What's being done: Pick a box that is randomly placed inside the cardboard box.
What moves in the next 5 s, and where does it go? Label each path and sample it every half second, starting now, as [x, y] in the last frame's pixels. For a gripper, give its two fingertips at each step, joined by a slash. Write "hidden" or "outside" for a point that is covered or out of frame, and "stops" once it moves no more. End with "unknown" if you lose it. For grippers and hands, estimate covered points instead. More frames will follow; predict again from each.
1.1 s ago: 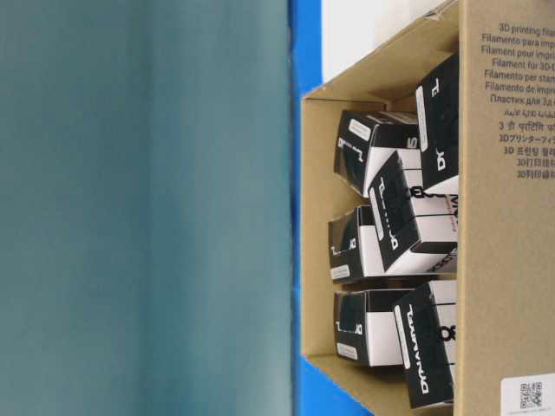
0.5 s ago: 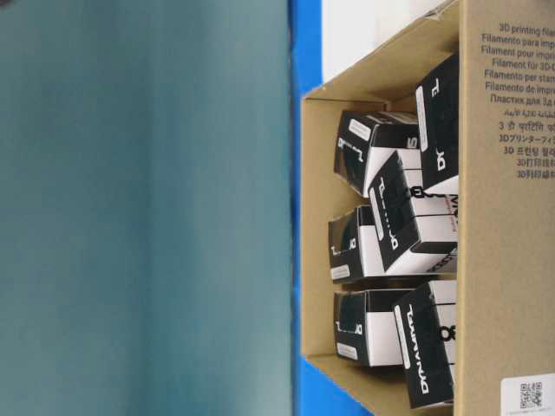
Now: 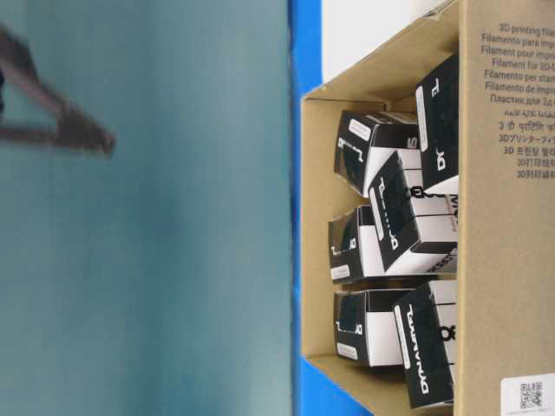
small black and white Dynamixel box: [374, 328] [374, 328] [374, 328] [374, 328] [374, 328] [374, 328] [374, 328] [338, 311] [255, 270] [172, 229] [139, 142]
black robot gripper: [113, 142]/[109, 149] [190, 239]/[186, 244] [259, 300]/[254, 303] [309, 313]/[301, 313] [340, 325]/[330, 323] [362, 326]/[350, 323] [385, 326]/[371, 323] [359, 311]/[345, 308] [268, 274]/[256, 273] [178, 237]/[166, 238] [140, 149]/[128, 158]

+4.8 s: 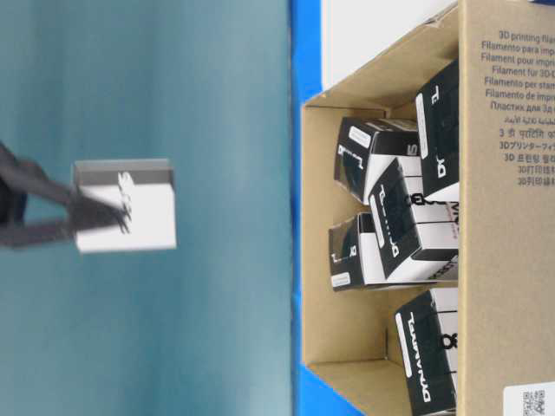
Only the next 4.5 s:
small black and white Dynamixel box: [125, 206] [157, 59] [244, 29] [329, 25] [359, 32] stops
black robot gripper: [127, 216]/[116, 218] [157, 62]/[144, 80] [247, 21]/[229, 49] [342, 14]/[313, 46] [366, 21]/[339, 48] [356, 29]/[333, 53] [244, 51]/[224, 66] [110, 76]/[102, 88] [45, 100]/[21, 101] outside

